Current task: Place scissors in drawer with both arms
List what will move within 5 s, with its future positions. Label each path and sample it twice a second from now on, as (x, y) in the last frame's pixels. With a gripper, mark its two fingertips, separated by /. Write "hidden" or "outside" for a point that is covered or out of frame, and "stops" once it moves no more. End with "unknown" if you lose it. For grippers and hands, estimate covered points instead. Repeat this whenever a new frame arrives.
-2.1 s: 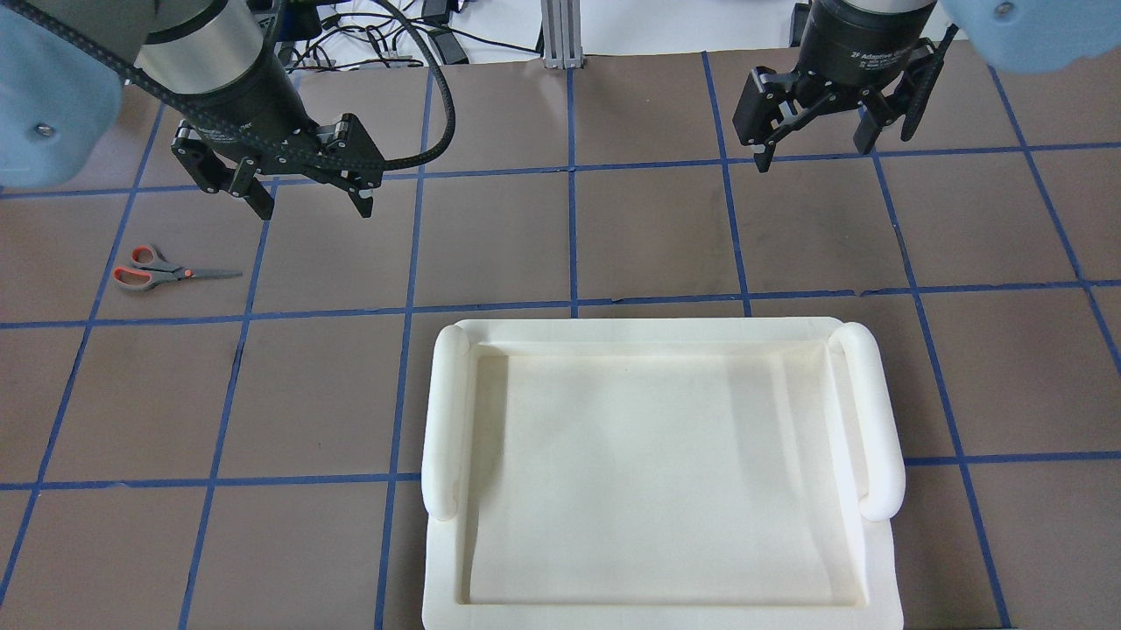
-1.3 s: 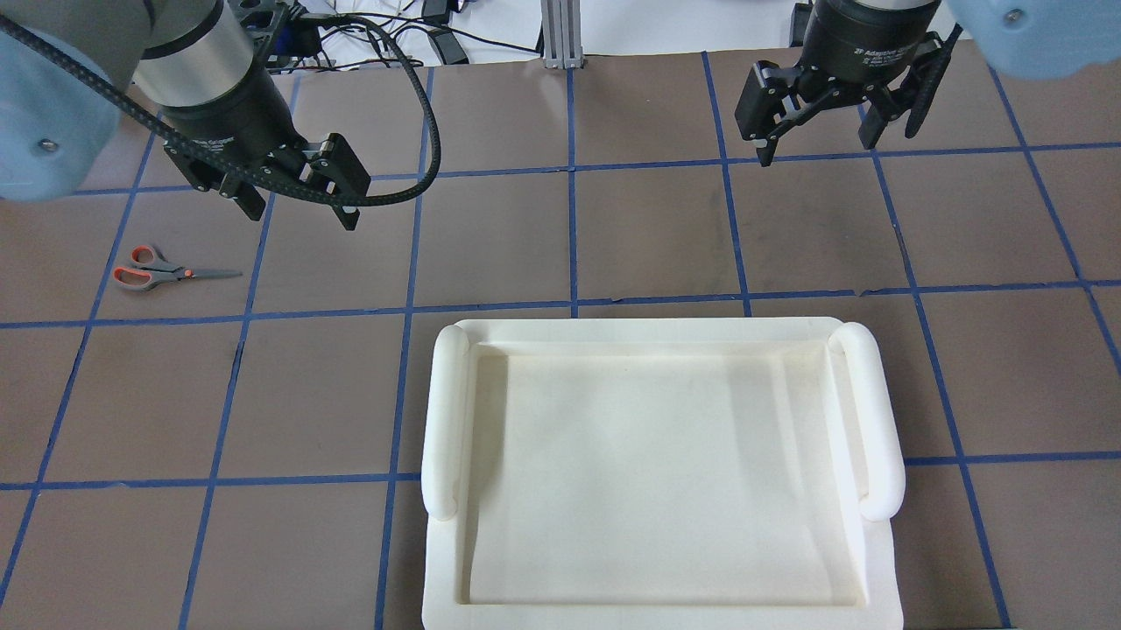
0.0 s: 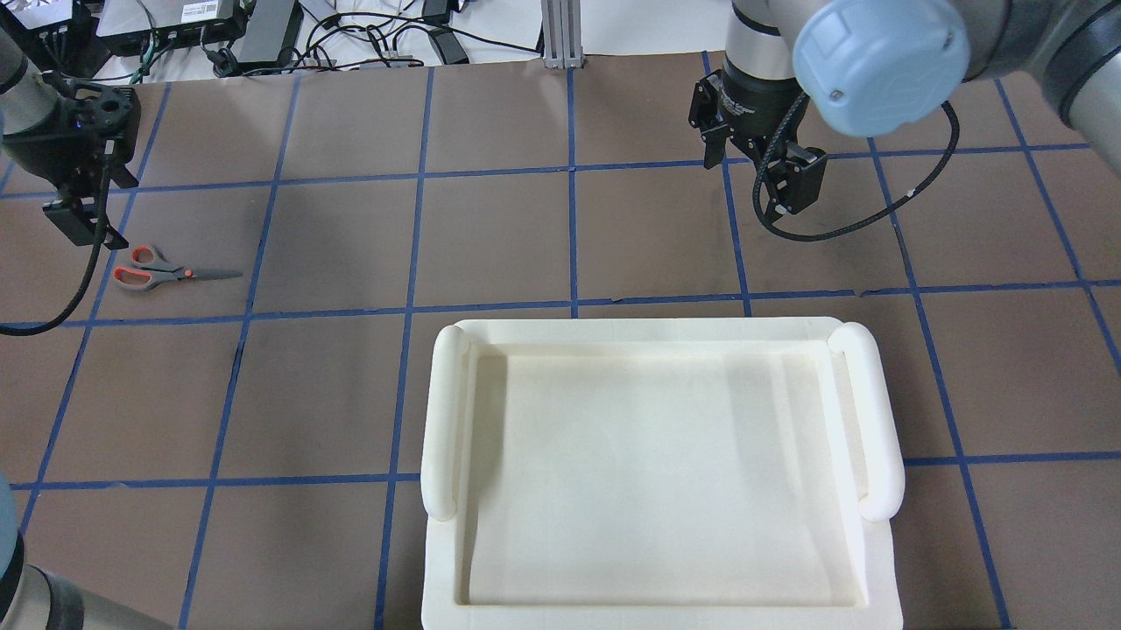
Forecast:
robot's left gripper: (133, 192)/(125, 247) (149, 211)/(127, 263) (162, 227)/(137, 275) (183, 226)/(158, 275) (169, 236)/(149, 285) (168, 246)/(151, 294) (180, 250)/(160, 297) (185, 252)/(163, 299) (185, 256)/(166, 297) (185, 265)/(173, 290) (186, 268)/(178, 287)
robot's right gripper: (717, 167)/(772, 218) (668, 202)/(705, 255) (641, 226)/(665, 281) (624, 248)/(638, 302) (619, 272)/(629, 324) (625, 290)/(633, 340) (626, 302)/(634, 351) (621, 306)/(629, 354) (618, 311)/(625, 358) stops

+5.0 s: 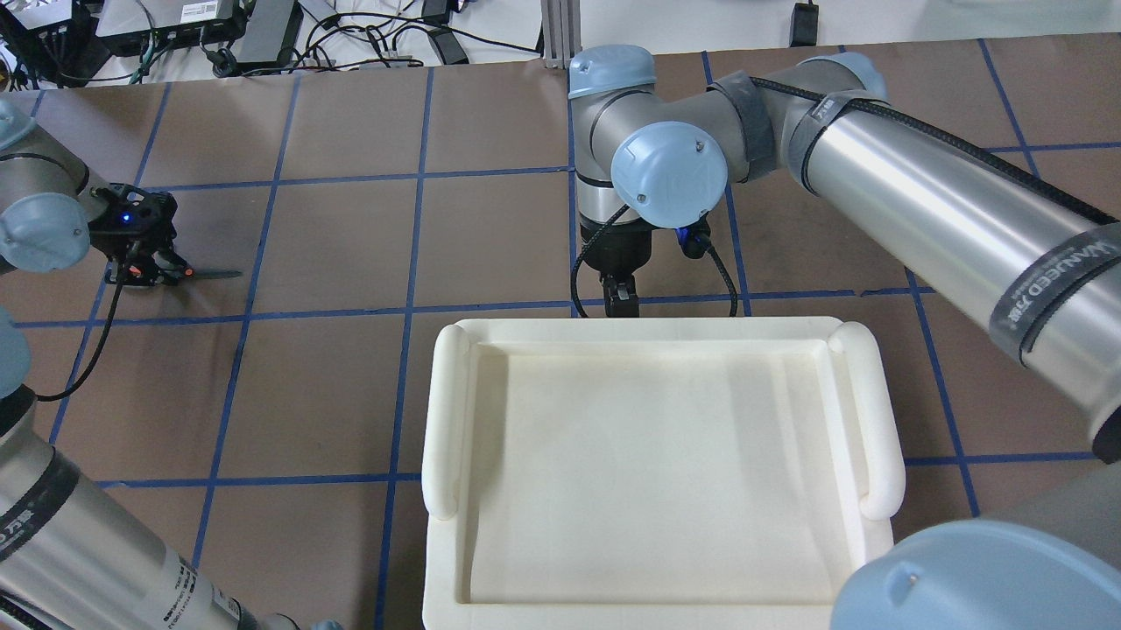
orange-handled scissors: (165, 270) (161, 258) (158, 247) (161, 229) (192, 212) (257, 208) (303, 211) (310, 214) stops
wooden drawer with white handle: hidden hidden hidden (625, 363) (623, 346) (623, 331) (626, 320) (629, 310) (628, 301) (628, 293) (630, 287)
robot's left gripper: (186, 268)/(178, 287) (185, 267)/(177, 283) (177, 251)/(170, 268) (181, 223)/(173, 242) (205, 208)/(195, 228) (278, 201)/(269, 222) (319, 207)/(312, 229) stops
robot's right gripper: (616, 315)/(624, 361) (610, 300)/(619, 347) (603, 279)/(619, 327) (594, 257)/(614, 306) (590, 249)/(611, 297) (587, 230)/(608, 277) (596, 221)/(618, 267) (600, 211)/(623, 257) (599, 207)/(622, 252) (598, 201)/(622, 245) (601, 195)/(625, 239)

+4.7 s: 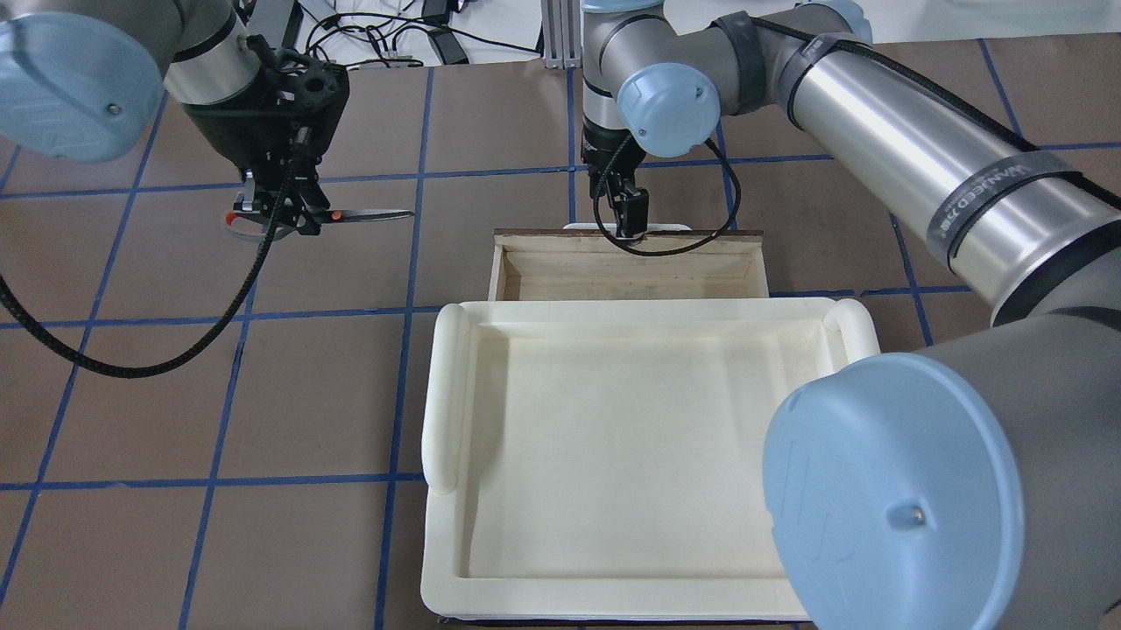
orange-handled scissors: (310, 217) (310, 217) (311, 217) (331, 218) (352, 219) (377, 223) (443, 240) (518, 263) (566, 283) (588, 296) (600, 303)
robot's left gripper: (323, 213)/(315, 234) (324, 214)/(316, 235) (324, 213)/(316, 235) (326, 213)/(318, 235) (365, 214)/(358, 236) (387, 218)/(382, 240) (452, 233)/(450, 256) (530, 256)/(530, 278) (578, 280)/(578, 302) (601, 294)/(602, 315) (609, 298)/(611, 319)
robot's right gripper: (600, 199)/(624, 242) (601, 194)/(625, 238) (600, 196)/(624, 240) (602, 193)/(625, 238) (606, 177)/(632, 225) (626, 143)/(667, 190) (717, 91)/(790, 120) (772, 71)/(861, 83) (790, 97)/(883, 105) (793, 103)/(889, 92) (769, 111)/(862, 101)

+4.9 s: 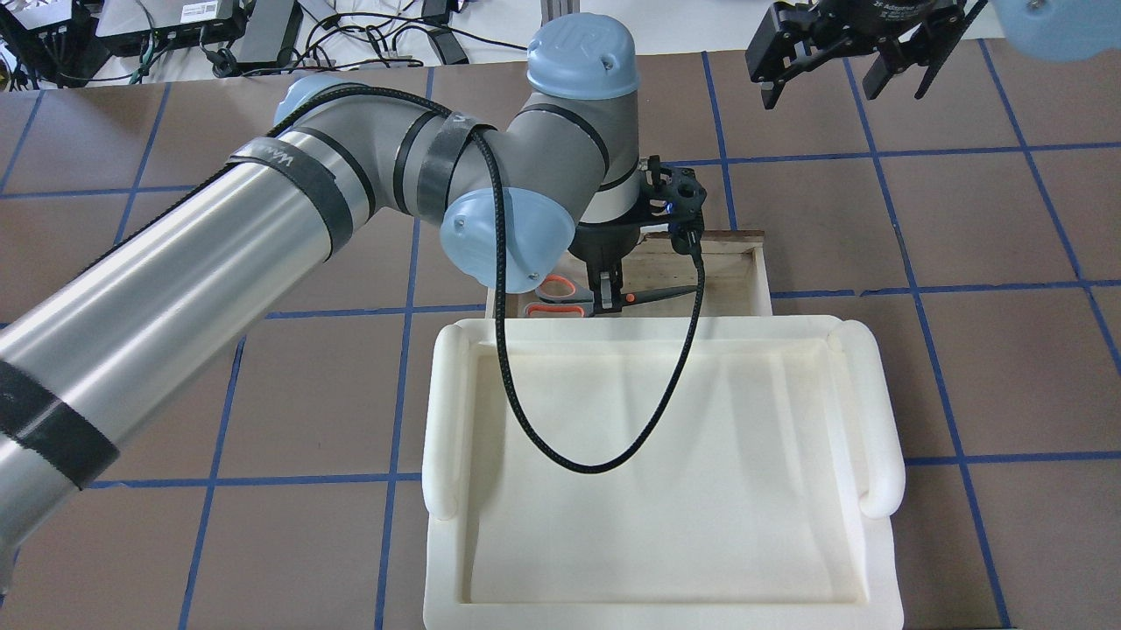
robot's left gripper: (609, 296)/(611, 317) (607, 307)/(608, 328) (606, 312)/(608, 332) (606, 311)/(608, 335) (600, 267)/(606, 329) (525, 188)/(540, 255) (361, 139)/(404, 195) (245, 156)/(318, 174) (267, 179)/(354, 178) (303, 187)/(396, 185) (300, 186)/(393, 185)
robot's right gripper: (771, 102)/(864, 93) (772, 133)/(866, 122) (777, 142)/(872, 130) (781, 145)/(876, 132) (781, 146)/(876, 133) (781, 147)/(876, 134) (781, 149)/(876, 135) stops

